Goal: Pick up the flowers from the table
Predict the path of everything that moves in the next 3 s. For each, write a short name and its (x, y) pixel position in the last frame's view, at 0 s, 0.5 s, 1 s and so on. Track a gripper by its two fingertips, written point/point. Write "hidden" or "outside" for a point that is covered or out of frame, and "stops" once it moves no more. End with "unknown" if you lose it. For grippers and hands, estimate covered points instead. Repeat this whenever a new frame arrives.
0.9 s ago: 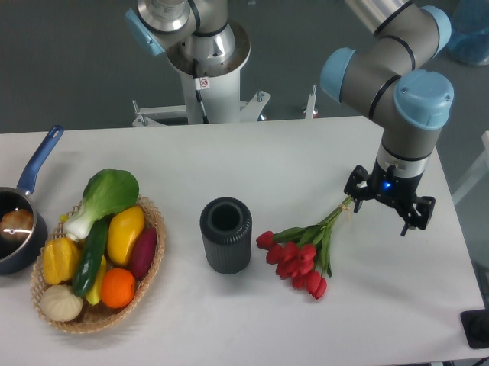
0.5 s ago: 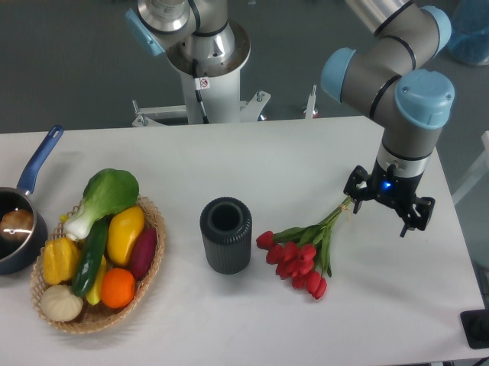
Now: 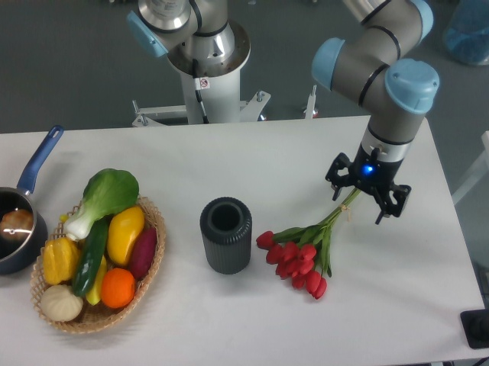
bunch of red tulips: (305, 250) (305, 250) (305, 250) (305, 250) (307, 253) (322, 263) (343, 272)
gripper: (375, 218)/(336, 197) (359, 218)/(322, 198) (344, 231)/(310, 209) (340, 234)/(308, 213) (329, 235)/(313, 225) (336, 240)/(331, 237) (369, 249)/(364, 246)

